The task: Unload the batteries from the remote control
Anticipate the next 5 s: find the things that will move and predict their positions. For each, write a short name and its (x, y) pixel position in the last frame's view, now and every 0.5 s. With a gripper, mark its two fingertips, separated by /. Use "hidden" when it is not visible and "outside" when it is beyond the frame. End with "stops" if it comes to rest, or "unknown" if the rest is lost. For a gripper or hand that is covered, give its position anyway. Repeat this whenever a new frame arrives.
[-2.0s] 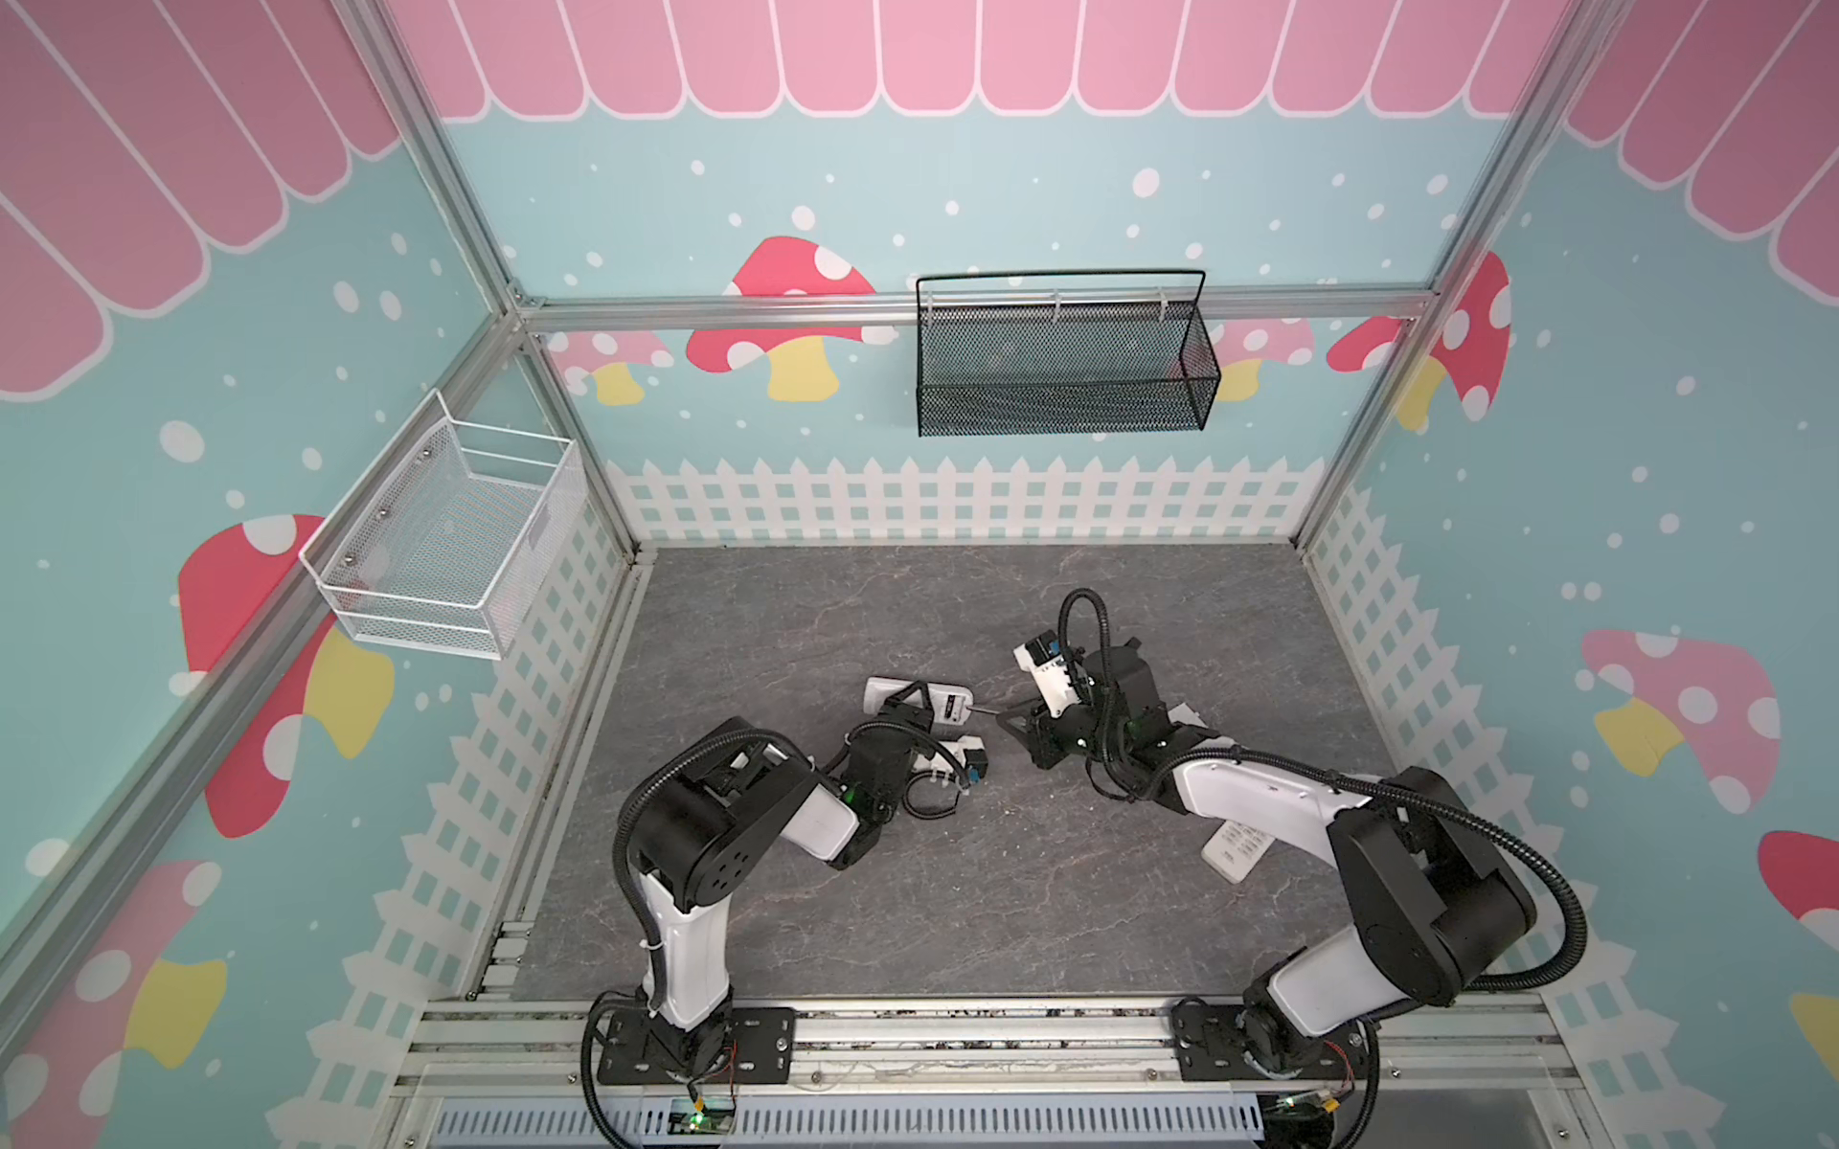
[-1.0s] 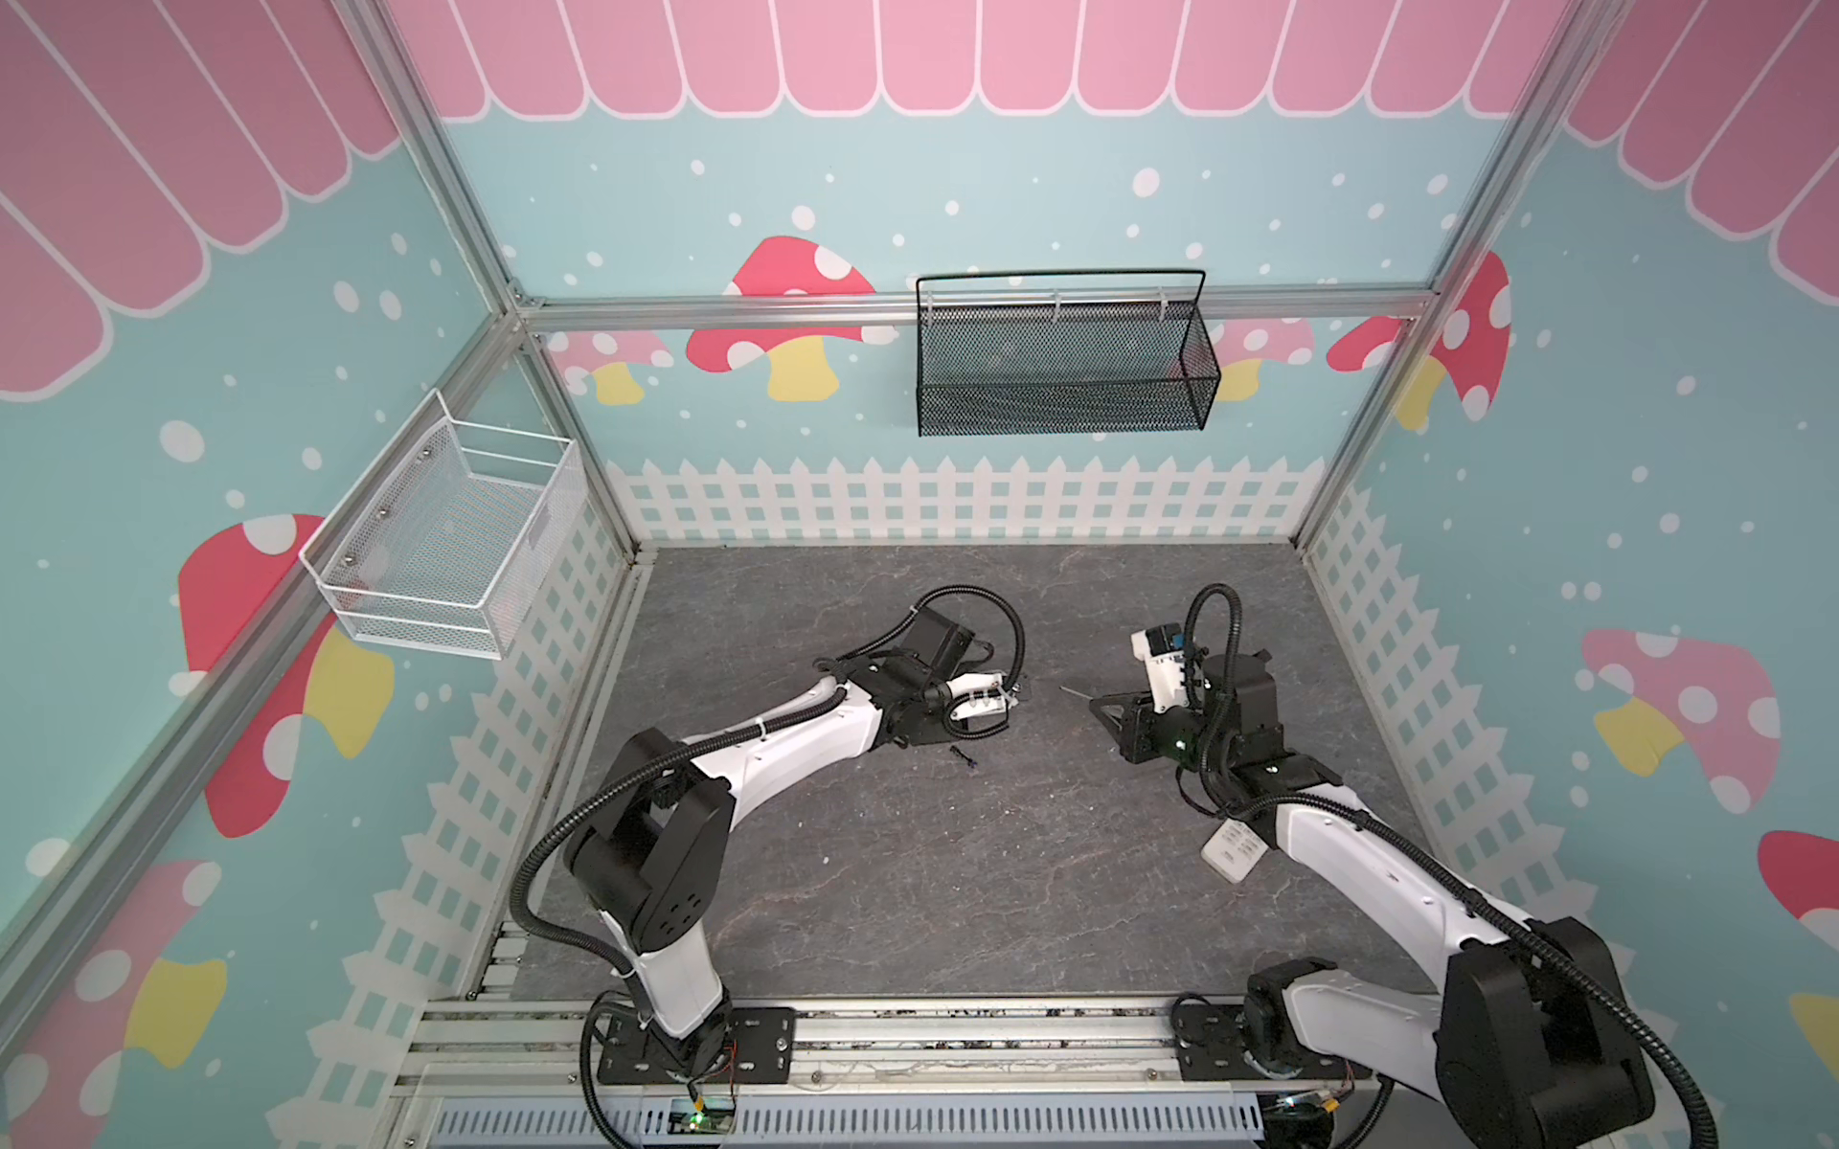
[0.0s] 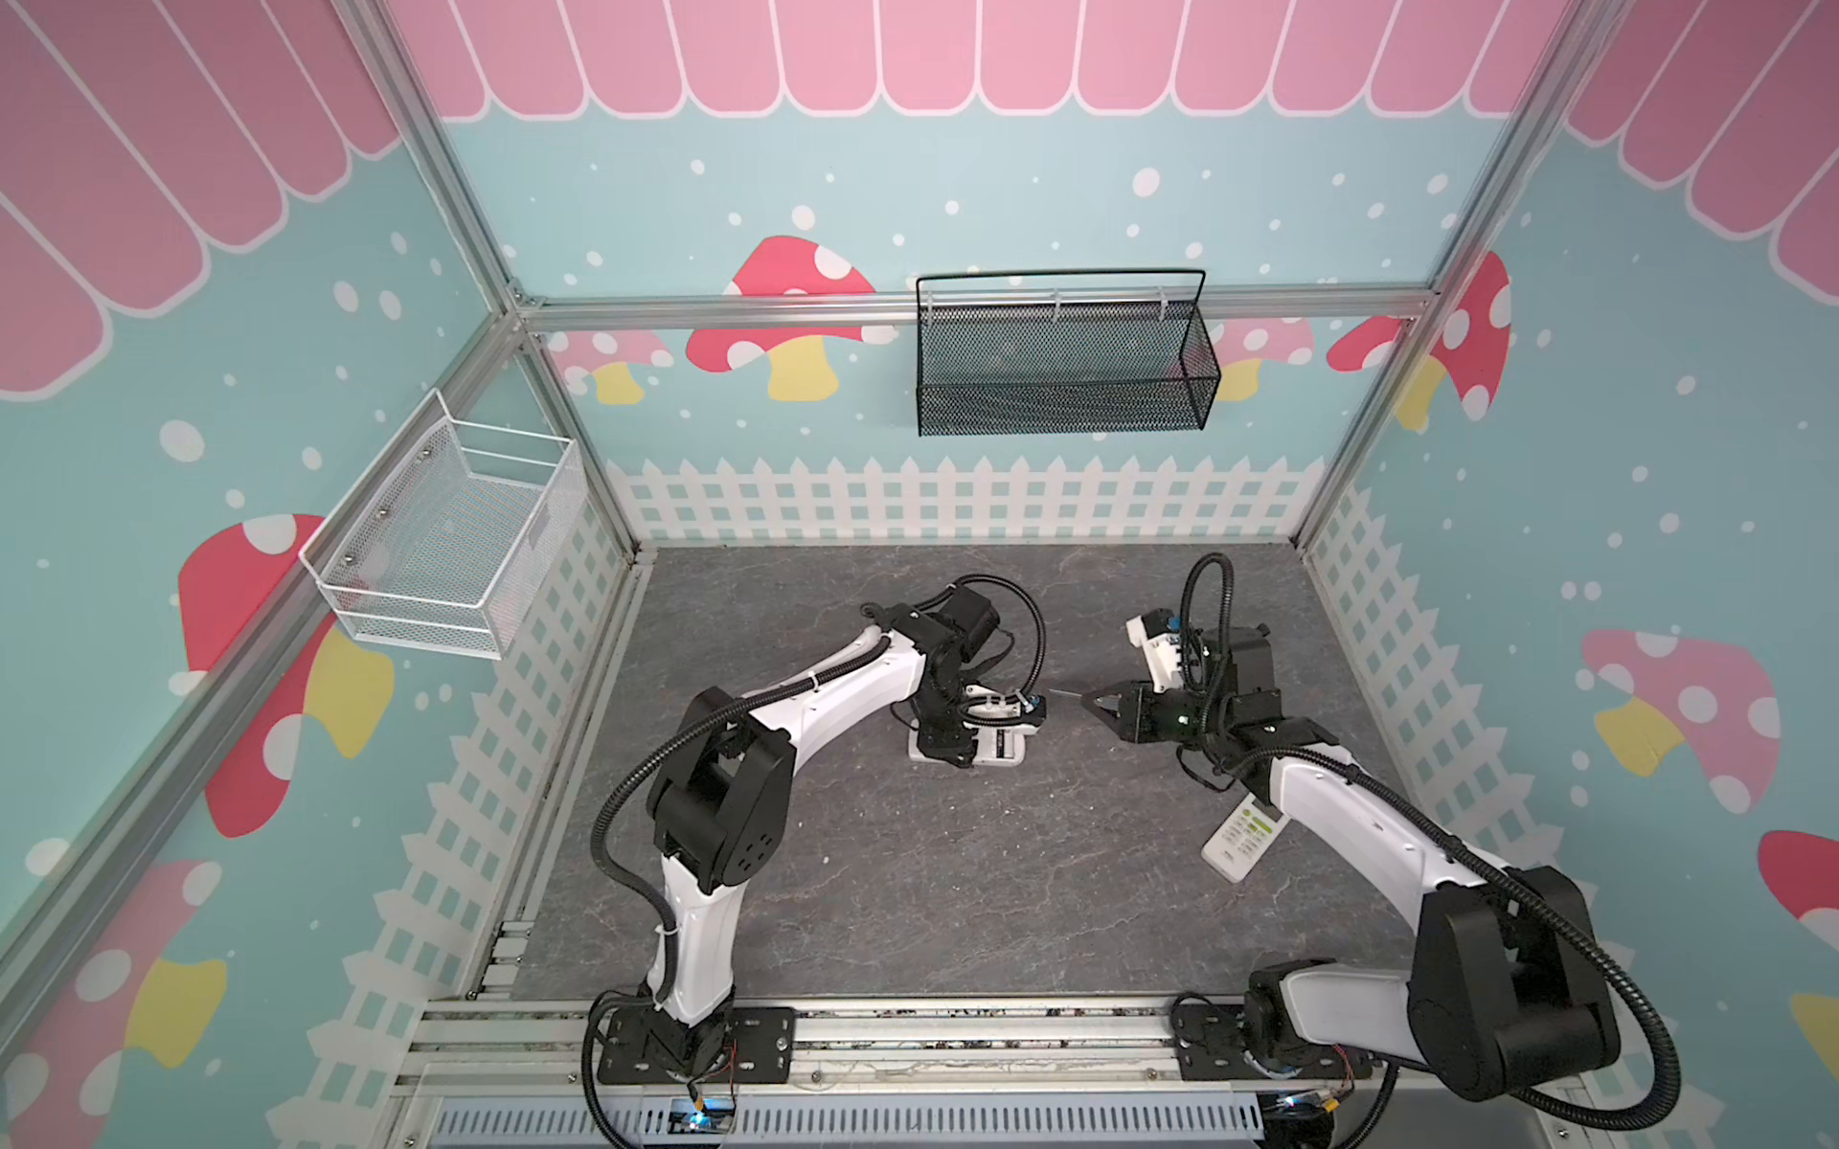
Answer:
white remote with rounded end: (968, 741) (968, 733) (965, 721) (963, 716) (962, 718) (961, 718) (960, 718) (960, 707) (960, 697) stops
clear-handled screwdriver: (1089, 698) (1075, 706) (1060, 704) (1044, 696) (1037, 702) (1033, 706) (1029, 710) (1031, 713) (1033, 717) (1038, 725) (1042, 733)
left gripper: (948, 724)/(948, 761) (950, 716)/(950, 751) (948, 704)/(948, 738) (945, 699)/(945, 733) (945, 701)/(945, 735) (945, 701)/(945, 735) (945, 701)/(945, 735) (951, 688)/(948, 725) (957, 675)/(950, 714) stops
right gripper: (1086, 695)/(1086, 707) (1072, 703)/(1072, 715) (1057, 700)/(1057, 711) (1042, 691)/(1042, 703) (1037, 699)/(1037, 710) (1033, 703)/(1033, 714) (1029, 707)/(1029, 718) (1028, 710)/(1028, 722) (1026, 714)/(1026, 725) (1029, 720)/(1029, 732) (1033, 727)/(1033, 739)

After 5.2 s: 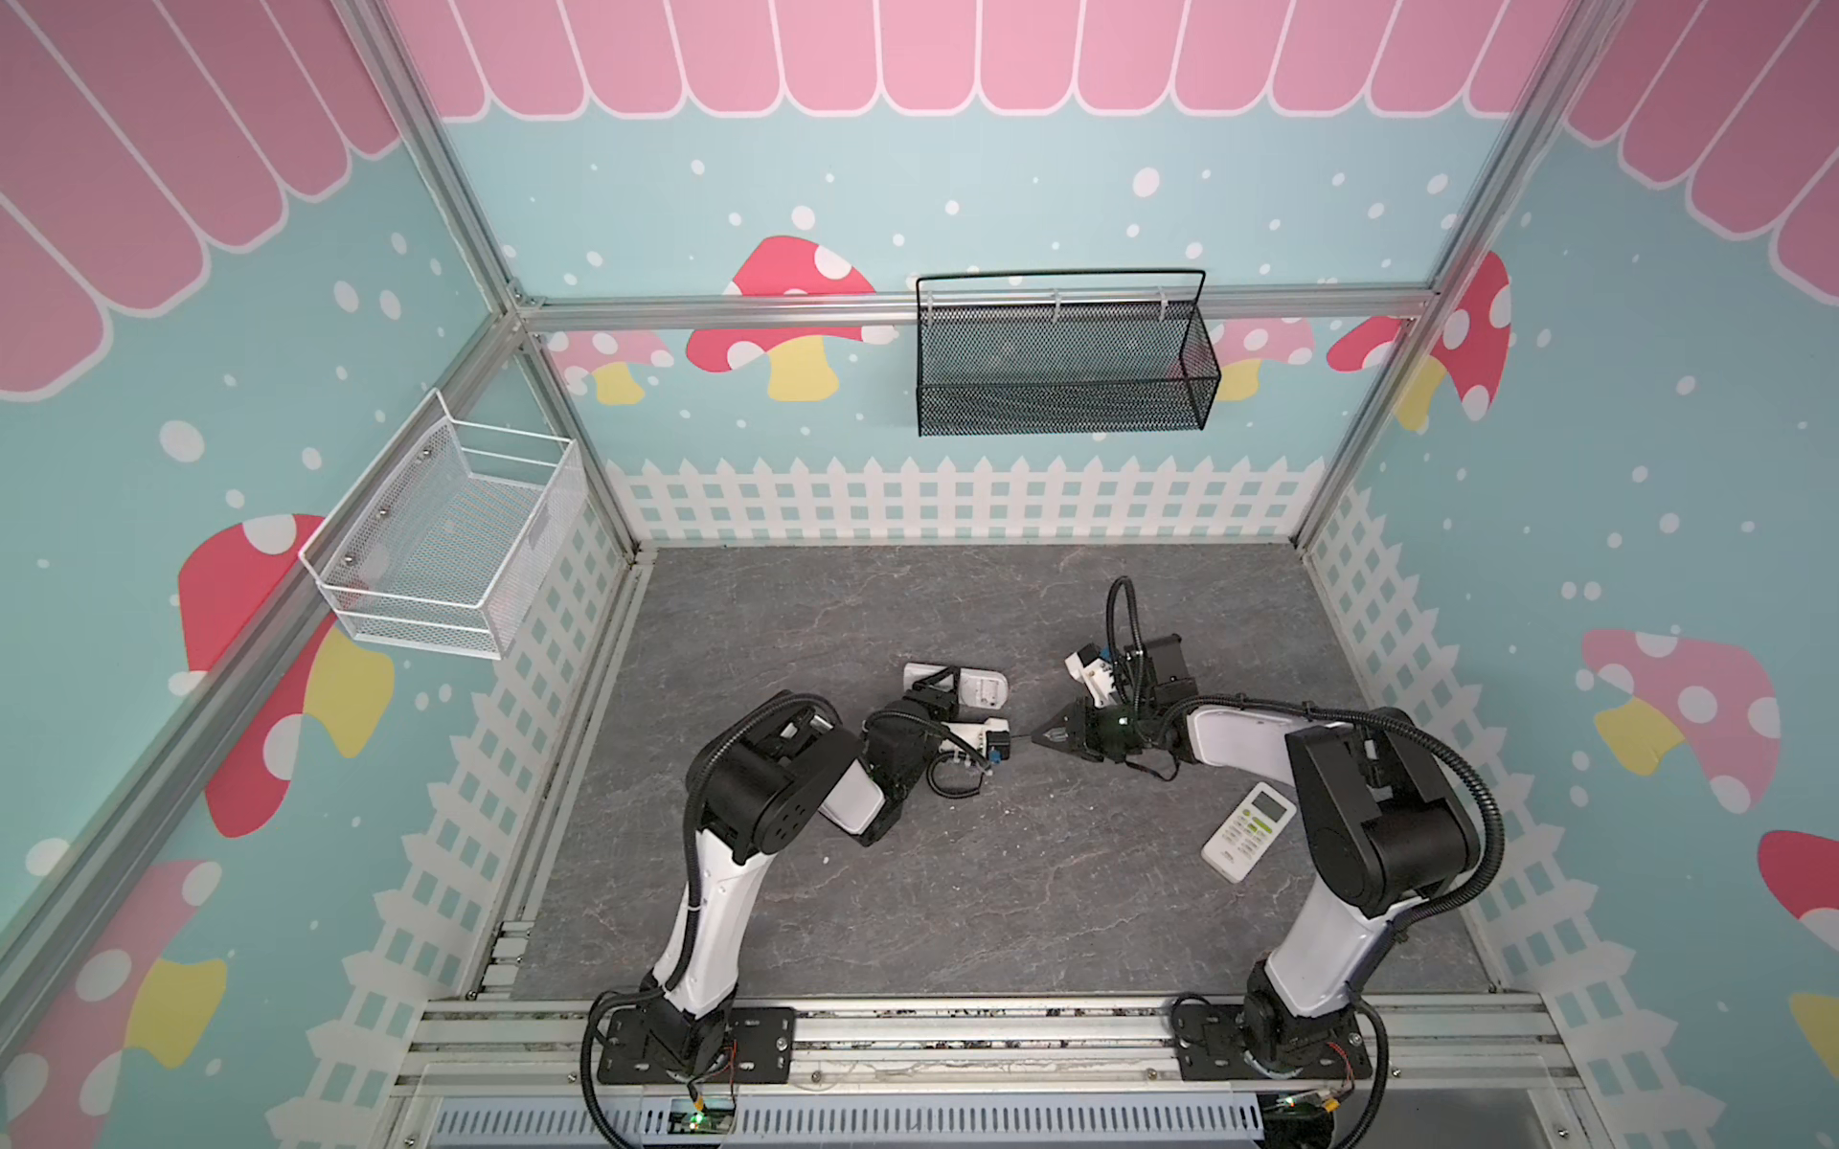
white remote with rounded end: (957, 687) (951, 661) (893, 657) (841, 722) (829, 753) stops
clear-handled screwdriver: (1043, 735) (1049, 735) (1074, 715) (1121, 701) hidden hidden hidden hidden (1126, 694) (1112, 705) (1106, 710)
small dark battery: (980, 773) (1014, 787) (1061, 790) (1094, 791) (1118, 794) (1133, 796) stops
left gripper: (954, 669)/(945, 707) (948, 643)/(942, 681) (884, 647)/(901, 676) (827, 720)/(857, 738) (814, 745)/(845, 765) (815, 739)/(838, 763) (812, 720)/(822, 754) (809, 701)/(806, 744) stops
right gripper: (1034, 730)/(1034, 741) (1040, 730)/(1040, 741) (1068, 711)/(1067, 723) (1129, 725)/(1126, 739) (1161, 777)/(1158, 791) (1155, 774)/(1152, 788) (1146, 741)/(1143, 756) (1137, 709)/(1134, 723) (1135, 689)/(1132, 710) (1143, 689)/(1138, 724) (1172, 702)/(1160, 747)

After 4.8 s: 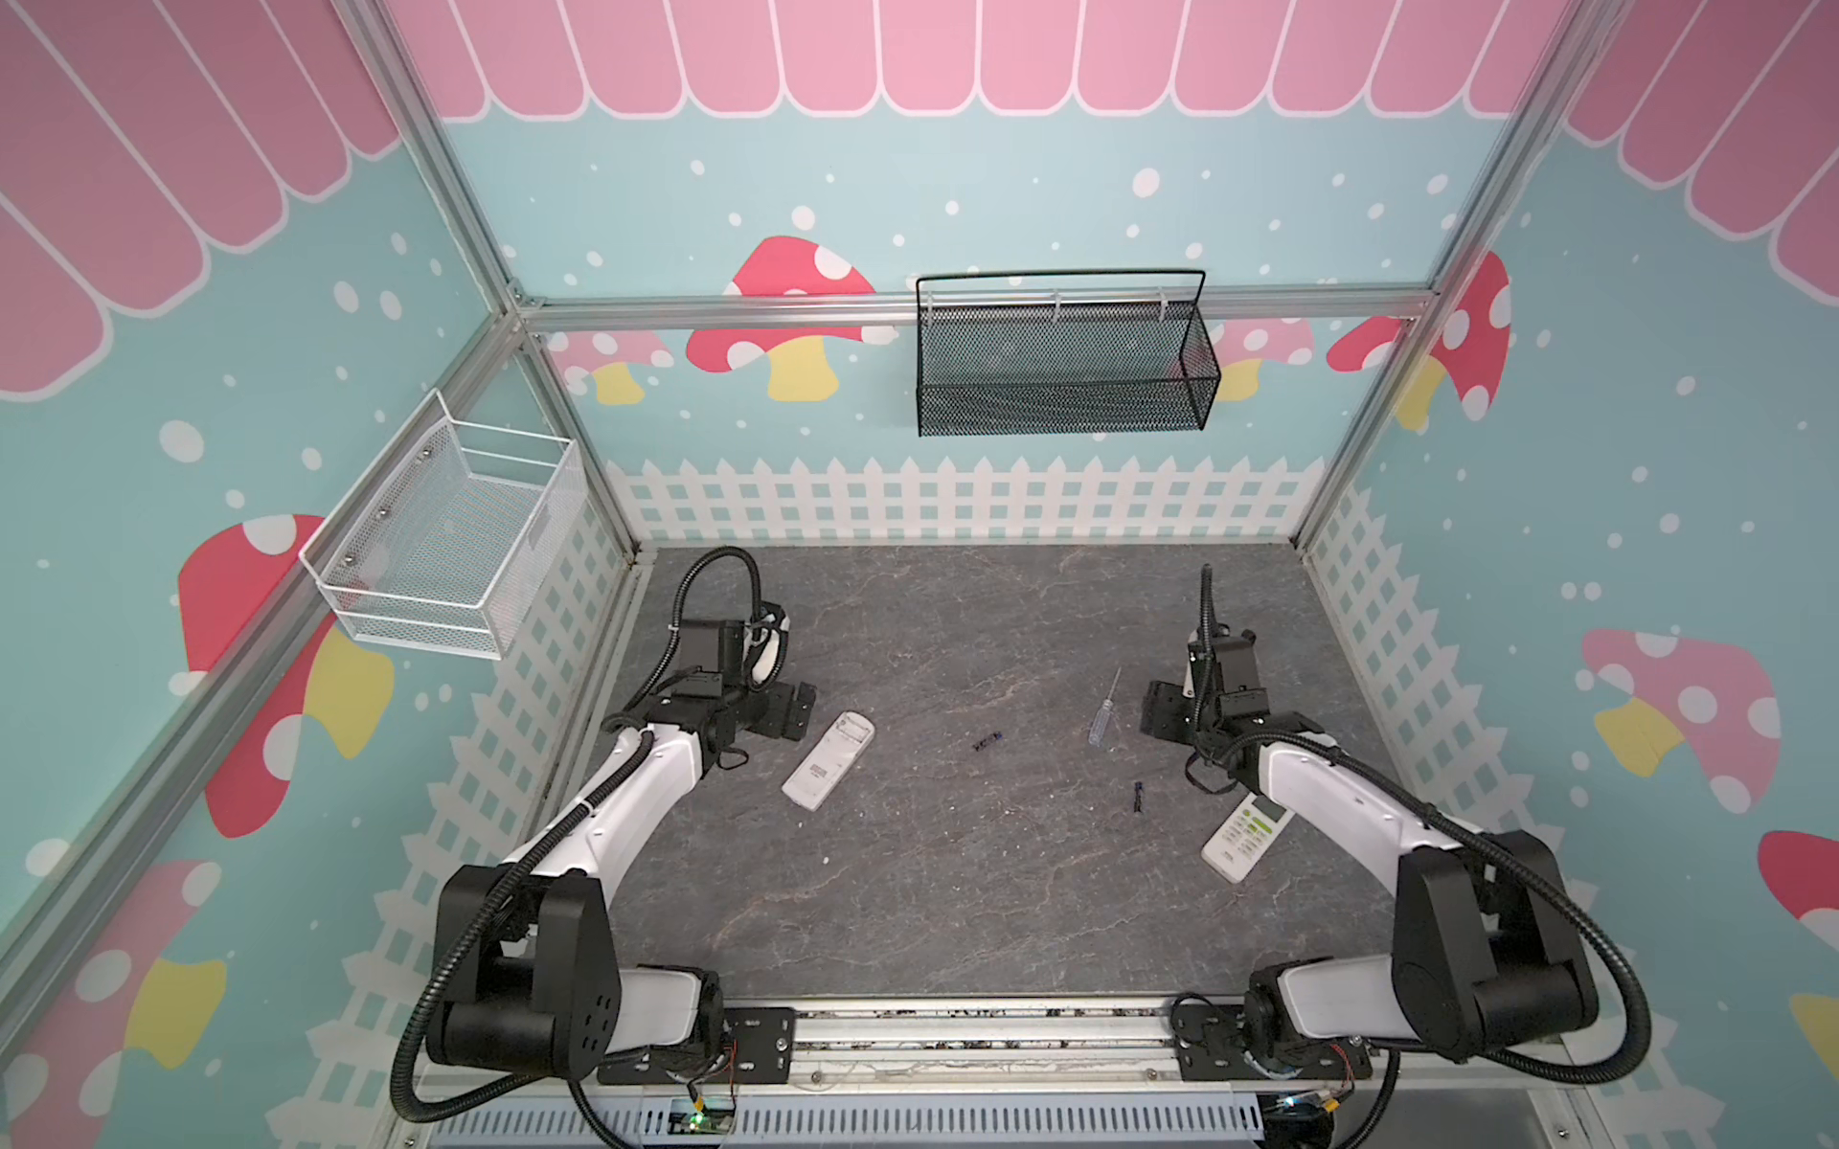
white remote with display and green sticker: (1247, 830) (1247, 830) (1247, 830) (1247, 830) (1247, 822) (1245, 793) (1201, 670) (1071, 637) (1010, 664) (965, 690) (951, 706)
left gripper: (813, 689)/(802, 738) (813, 686)/(802, 735) (813, 684)/(802, 735) (813, 684)/(802, 735) (816, 684)/(805, 735) (823, 665)/(807, 717) (836, 606)/(797, 655) (882, 570)/(817, 611) (929, 594)/(876, 640) (952, 628)/(908, 675) (947, 663)/(910, 699)
right gripper: (1155, 687)/(1146, 732) (1200, 732)/(1181, 774) (1224, 771)/(1207, 810) (1222, 798)/(1255, 856) (1215, 801)/(1256, 853) (1214, 779)/(1252, 824) (1181, 669)/(1189, 703) (1060, 658)/(1090, 693) (1015, 664)/(1022, 700) (976, 671)/(976, 712) (962, 681)/(965, 724)

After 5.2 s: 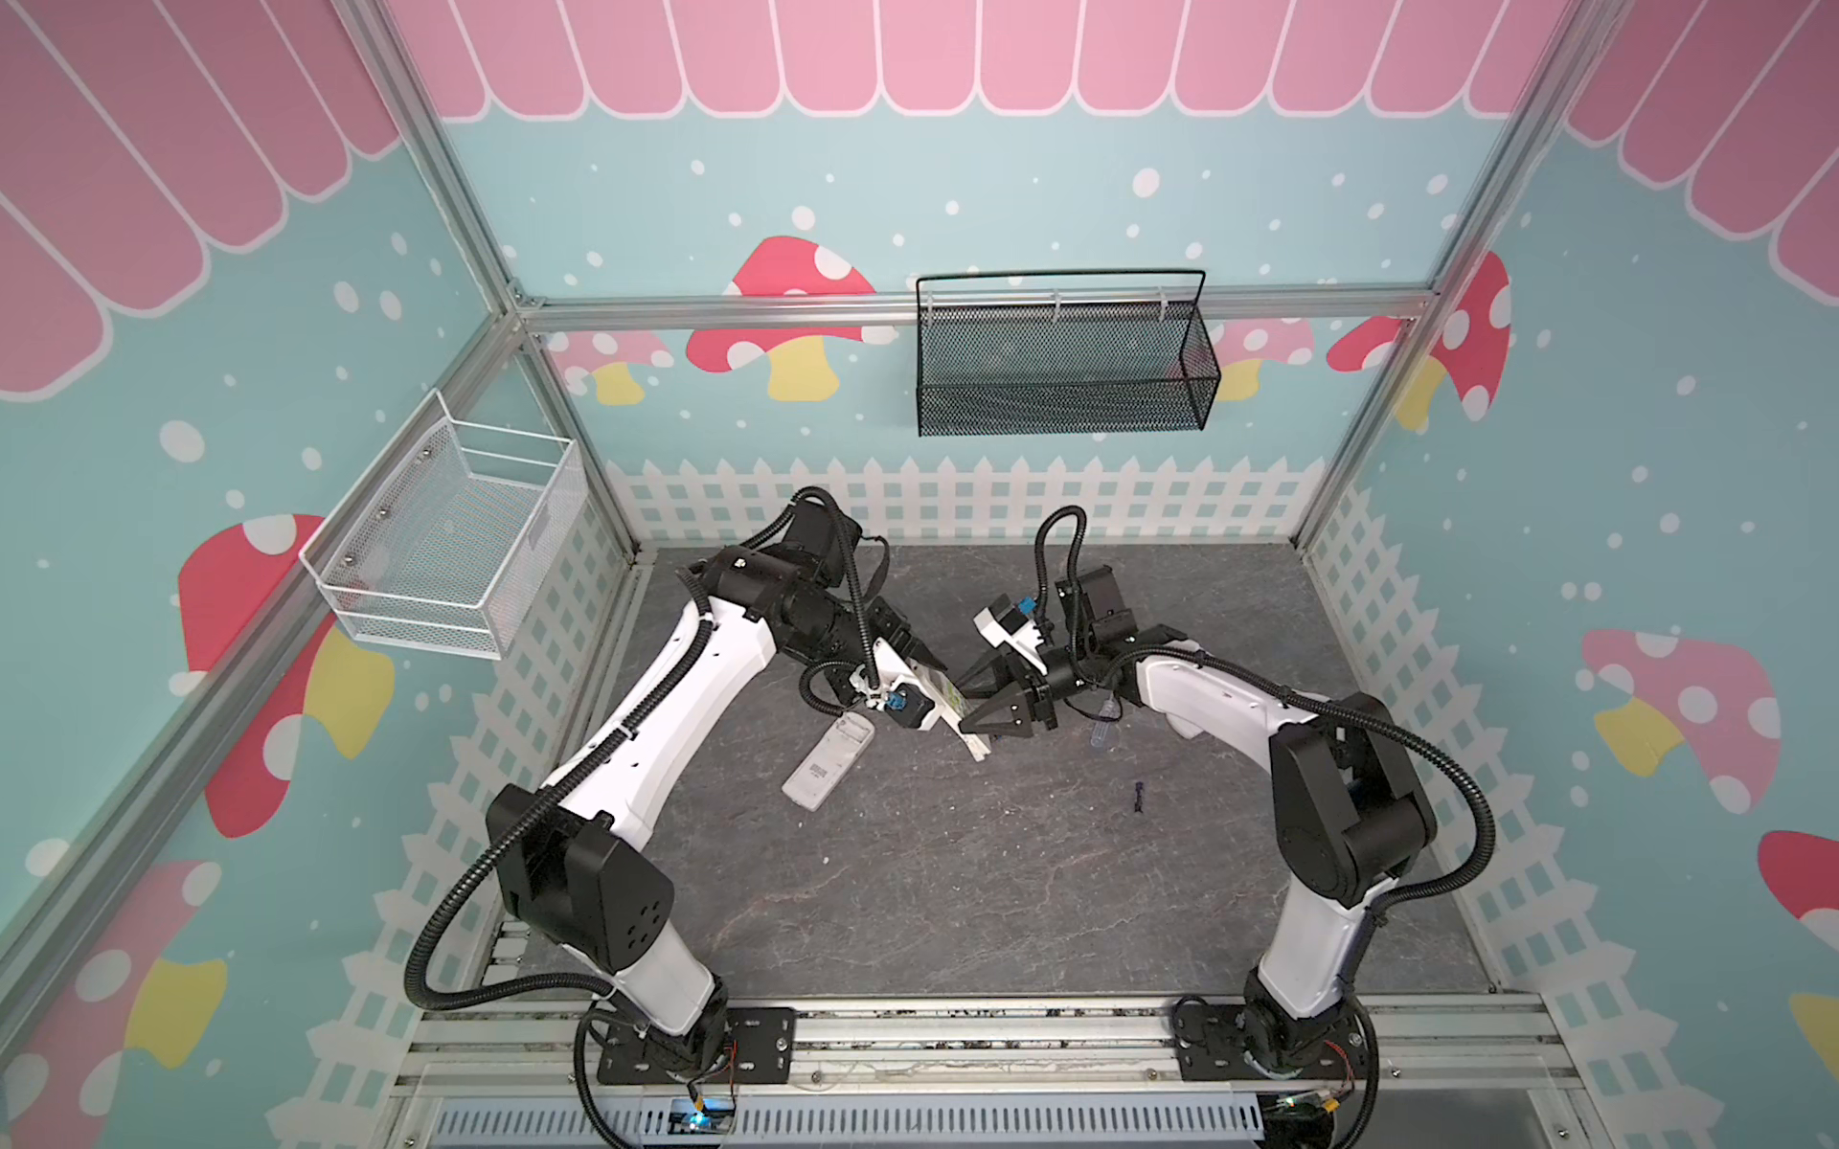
left gripper: (945, 672)/(911, 704) (935, 676)/(910, 705) (931, 681)/(908, 710) (922, 695)/(902, 715) stops
right gripper: (960, 684)/(963, 727) (960, 687)/(963, 730) (960, 689)/(963, 732) (986, 661)/(986, 732) (989, 676)/(983, 742) (992, 692)/(981, 752) (992, 708)/(976, 749) (988, 727)/(971, 743) (987, 738)/(971, 752) (984, 729)/(971, 743) (985, 720)/(971, 739)

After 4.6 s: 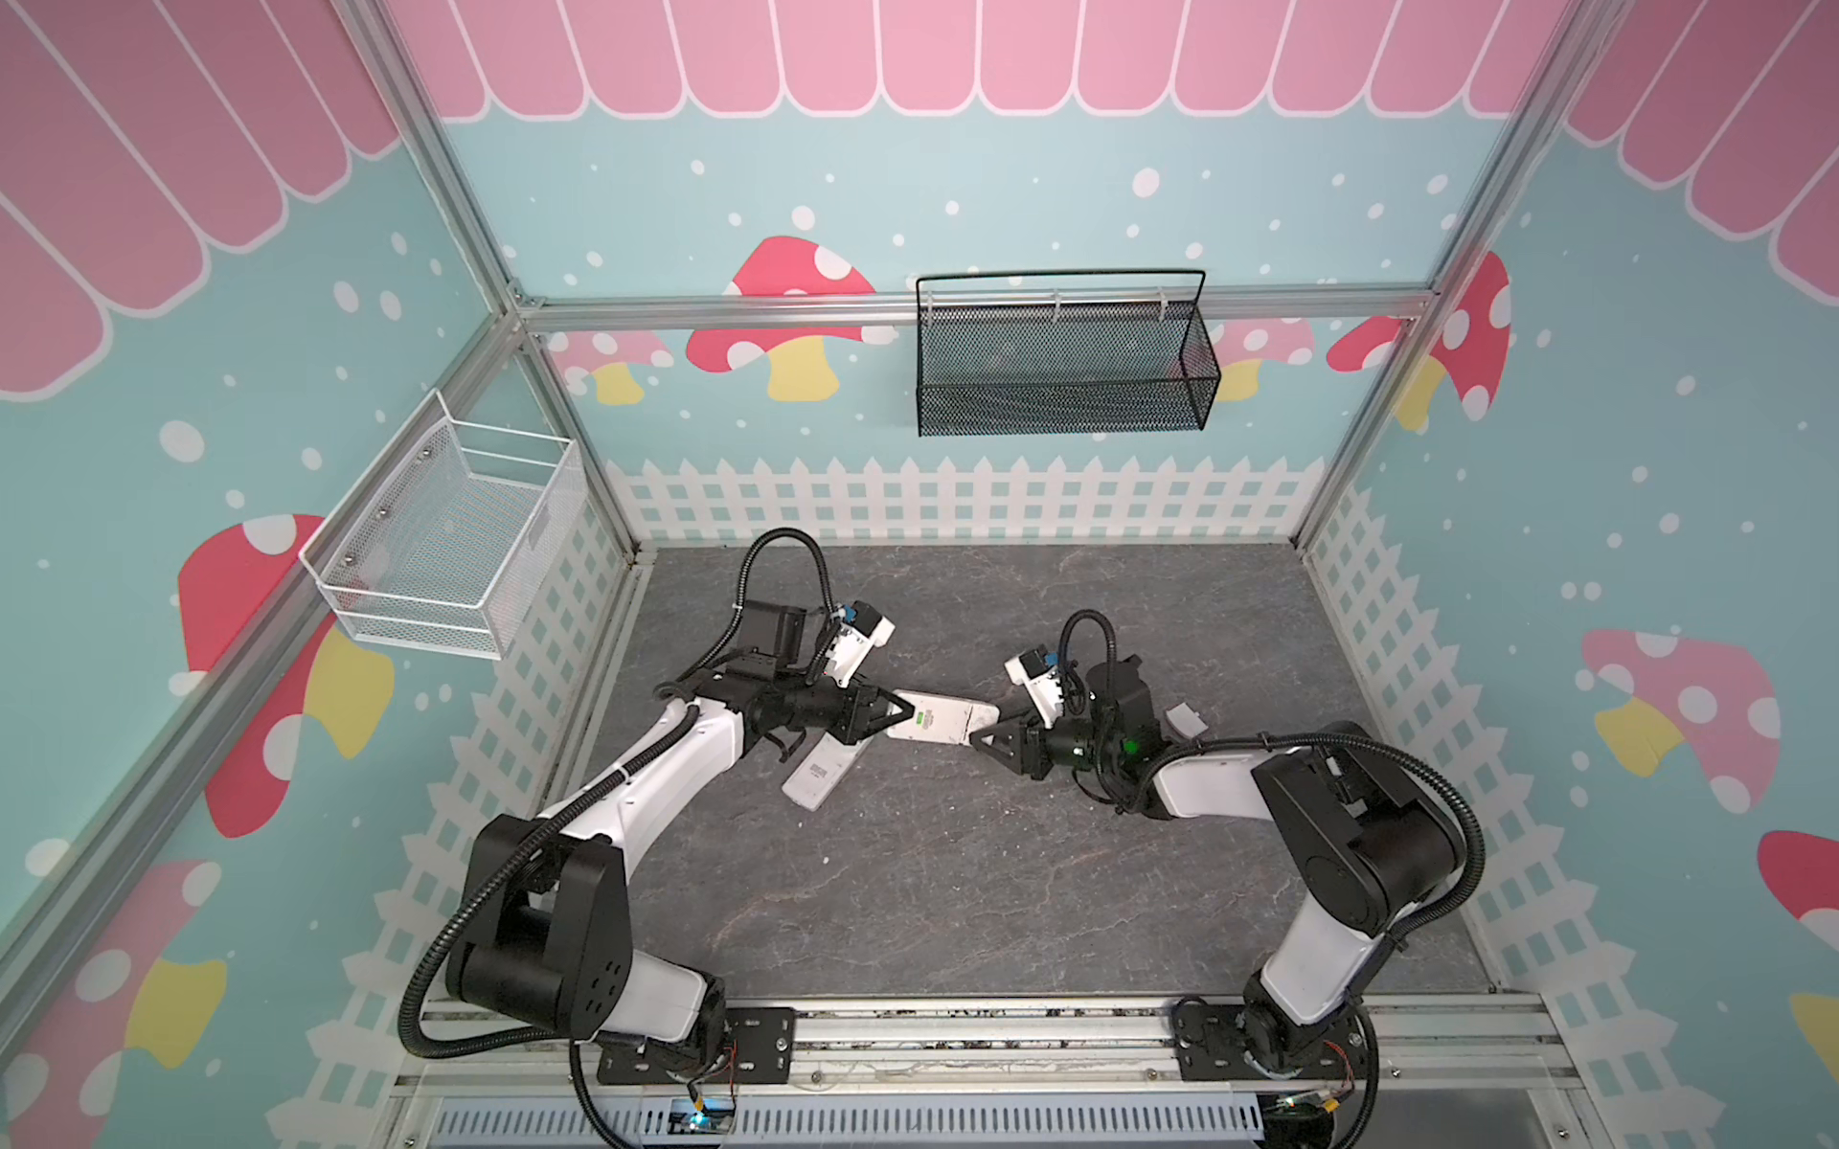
white remote with display and green sticker: (937, 718) (931, 701) (911, 695) (913, 747) (937, 780) (963, 799) stops
white battery cover: (980, 724) (977, 707) (988, 695) (1107, 682) hidden hidden hidden (1210, 732) (1210, 732) hidden hidden
left gripper: (914, 704)/(902, 724) (911, 692)/(899, 710) (902, 687)/(891, 704) (904, 736)/(893, 751) (924, 768)/(912, 783) (942, 787)/(931, 801) (923, 775)/(914, 793) (898, 734)/(882, 762) (868, 697)/(850, 733) (858, 690)/(839, 729) (870, 674)/(839, 713)
right gripper: (983, 727)/(971, 741) (986, 718)/(971, 738) (994, 710)/(980, 724) (1106, 694)/(1100, 713) (1179, 709)/(1177, 730) (1211, 735)/(1210, 755) (1205, 739)/(1205, 763) (1187, 702)/(1185, 733) (1130, 684)/(1127, 720) (1096, 702)/(1095, 728) (1085, 700)/(1089, 717)

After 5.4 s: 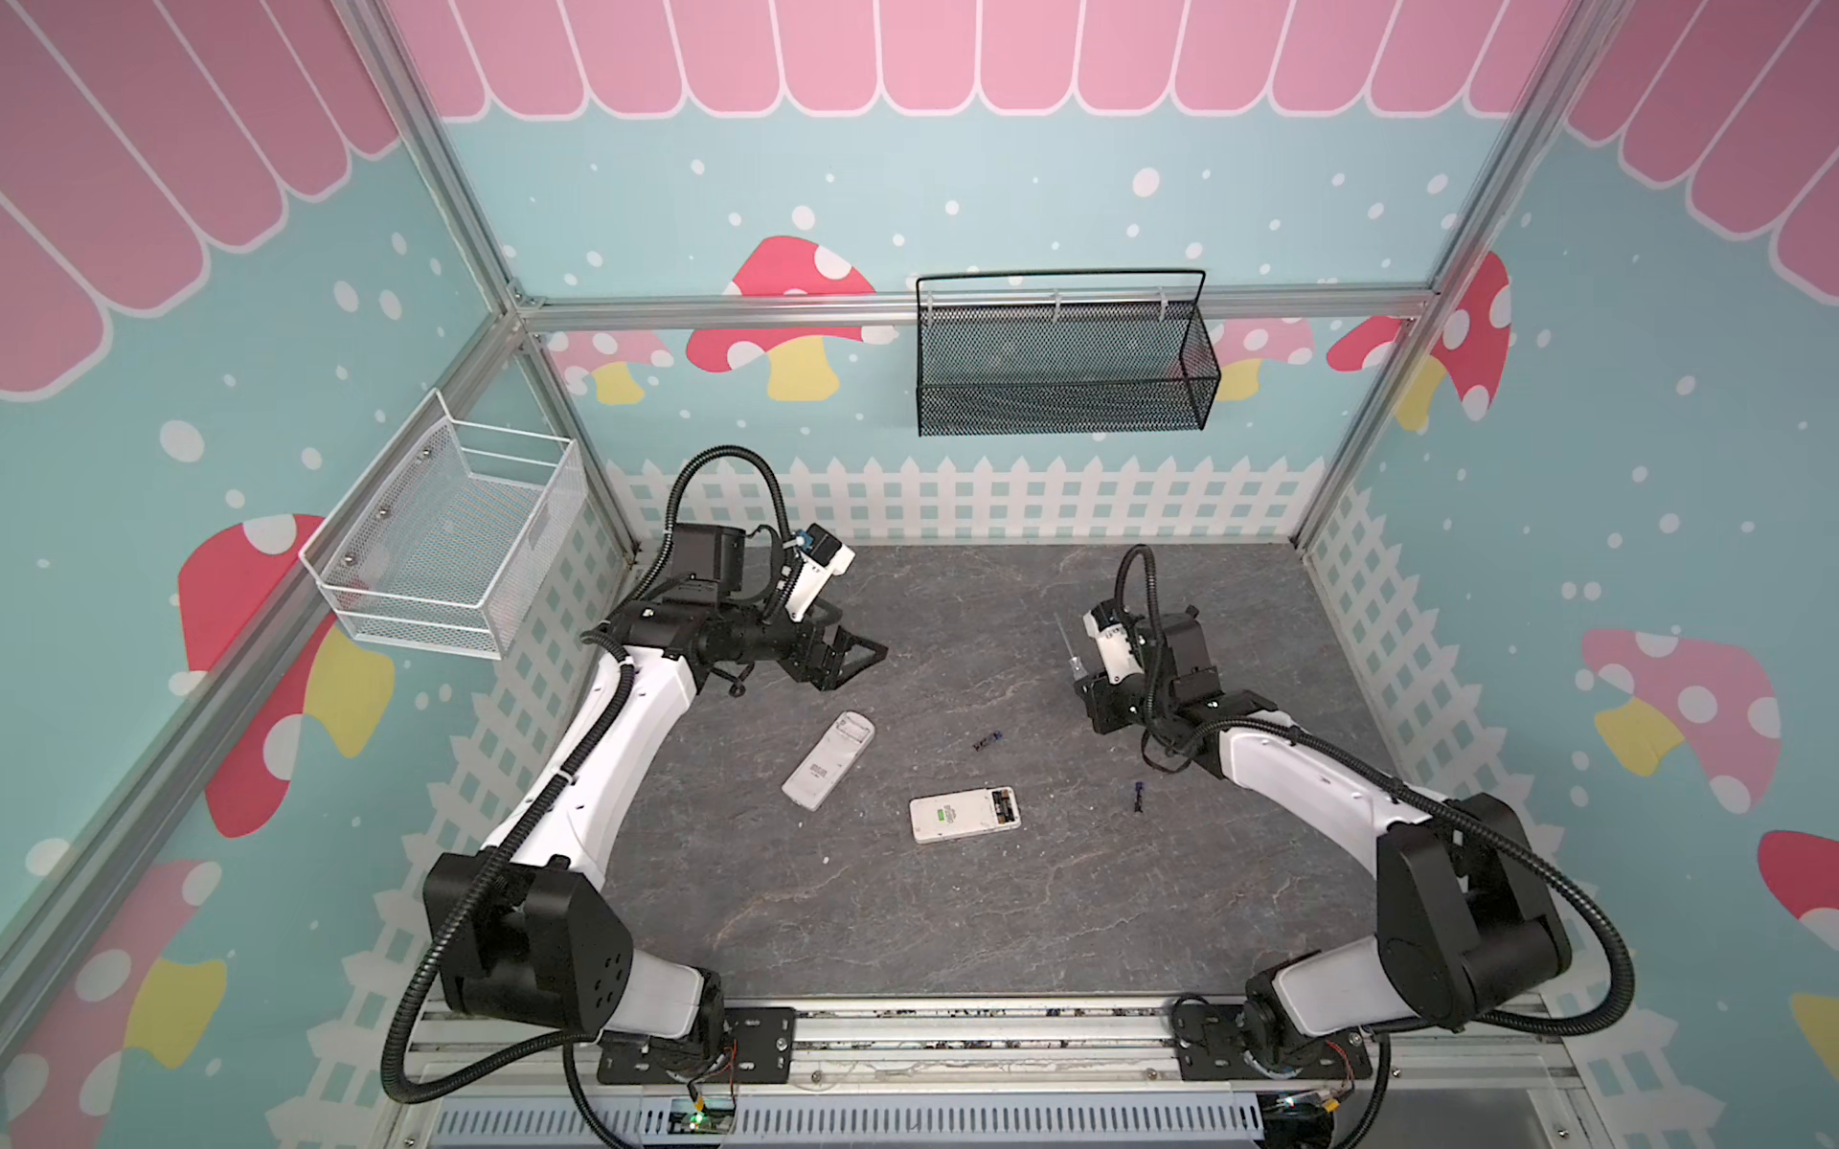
clear-handled screwdriver: (1072, 655) (1012, 678) (979, 708) (962, 726) (955, 727) (945, 705) (939, 663) (945, 641) (949, 648) (954, 655) (957, 661)
left gripper: (885, 649)/(839, 687) (913, 672)/(854, 695) (929, 710)/(882, 718) (942, 717)/(912, 721) (941, 711)/(928, 716) (921, 687)/(913, 693) (902, 651)/(897, 659) (902, 635)/(899, 643) (907, 640)/(905, 649) stops
right gripper: (1080, 678)/(1089, 695) (1031, 699)/(1030, 711) (1003, 723)/(1000, 736) (989, 735)/(985, 752) (989, 733)/(982, 760) (1001, 717)/(988, 760) (999, 683)/(981, 718) (974, 661)/(963, 687) (965, 660)/(957, 680) (956, 659)/(952, 674) (948, 658)/(948, 669)

